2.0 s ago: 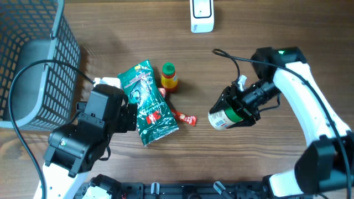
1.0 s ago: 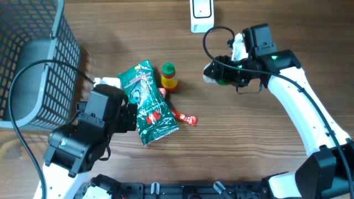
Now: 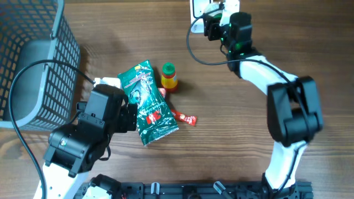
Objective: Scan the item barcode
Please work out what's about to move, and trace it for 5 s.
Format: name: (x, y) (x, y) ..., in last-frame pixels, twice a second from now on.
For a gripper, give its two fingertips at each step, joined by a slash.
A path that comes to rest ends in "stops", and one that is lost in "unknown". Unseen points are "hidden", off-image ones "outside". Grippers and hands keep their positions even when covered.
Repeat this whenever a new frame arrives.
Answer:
white jar with green lid: (213, 12) (207, 4) (207, 3) hidden (345, 66) hidden hidden hidden hidden hidden hidden
robot's right gripper: (204, 15)/(220, 13) (199, 1)/outside (199, 5)/(214, 3) outside (340, 66)/(352, 79) outside outside (263, 26)/(275, 49) (163, 65)/(182, 46) (160, 79)/(169, 65) (164, 73)/(170, 65)

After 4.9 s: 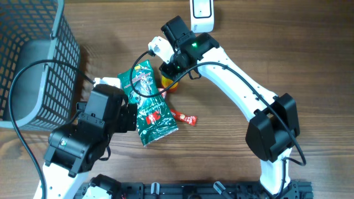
sauce bottle with green cap: (169, 78) (175, 76) (215, 76) (221, 75) (221, 75) (221, 75) (221, 75) (217, 77) (213, 80) (211, 84) (210, 85)
robot's right gripper: (164, 74)/(170, 66) (171, 69)/(180, 64) (213, 62)/(224, 64) (219, 58)/(237, 68) (221, 36)/(248, 51) (231, 42)/(250, 62) (223, 65)/(235, 85) (208, 65)/(221, 84) (204, 72)/(218, 91) (203, 76)/(215, 97) (201, 82)/(209, 94)

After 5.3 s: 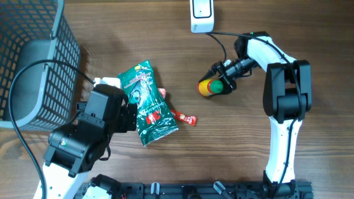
sauce bottle with green cap: (210, 87) (197, 90) (180, 92) (177, 89) (211, 78) (256, 55) (245, 31) (216, 14) (201, 10) (220, 8) (289, 28)
robot's right gripper: (201, 83)/(210, 95) (200, 89)/(209, 101) (166, 87)/(172, 102) (165, 85)/(171, 101) (196, 73)/(202, 88) (262, 47)/(269, 63) (256, 14)/(262, 30) outside/(239, 5) outside/(214, 2) outside/(220, 5) (317, 16)/(319, 32)

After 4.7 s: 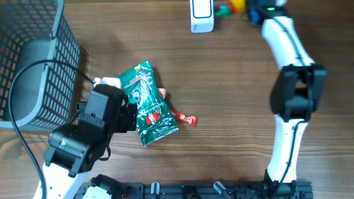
sauce bottle with green cap: (235, 6) (326, 42) (348, 59) stops
green plastic packet: (148, 103) (148, 103) (148, 103) (148, 103) (148, 103) (148, 103) (147, 103) (143, 104) (152, 102) (186, 90) (245, 70)
small red and white tissue pack: (157, 97) (157, 97) (157, 97) (157, 97) (157, 97) (157, 97) hidden hidden (160, 97) (166, 93) (166, 92)
robot's right gripper: outside/(254, 6) outside outside outside (310, 25)/(317, 52) (183, 59)/(206, 65) (155, 106)/(173, 108) (151, 112)/(161, 114) (162, 117)/(162, 117) (192, 99)/(193, 99) (247, 91)/(247, 91)

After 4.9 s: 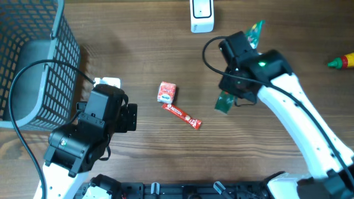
green plastic packet: (240, 67) (265, 80) (251, 105) (219, 113) (193, 97) (202, 97) (202, 96) (202, 95) (201, 94) (196, 96) (190, 97)
red Nescafe stick sachet: (181, 116) (181, 116) (181, 116) (181, 116) (186, 116) (207, 115) (213, 113) (219, 111) (223, 110) stops
robot's right gripper: (236, 88)/(236, 88) (257, 101)/(257, 101) (233, 112)/(233, 112) (200, 112)/(201, 113) (181, 96)/(182, 97) (189, 103)/(189, 103) (200, 106)/(200, 106) (190, 98)/(206, 92) (203, 77)/(223, 76) (201, 90)/(212, 91) (201, 94)/(201, 94)

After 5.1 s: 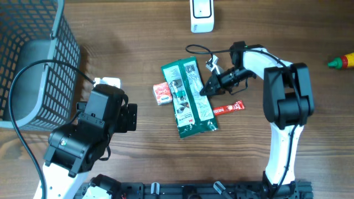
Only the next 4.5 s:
green plastic packet: (189, 97) (196, 83) (222, 59) (267, 31) (266, 7) (250, 9) (228, 17) (223, 18) (226, 16) (274, 23)
robot's right gripper: (201, 94)/(201, 94) (204, 78)/(204, 78) (231, 63)/(231, 63) (270, 21)/(271, 21) outside (239, 7)/(239, 7) (221, 23)/(221, 23) (216, 33)/(216, 33) (218, 30)/(218, 30) (274, 3)/(274, 3)

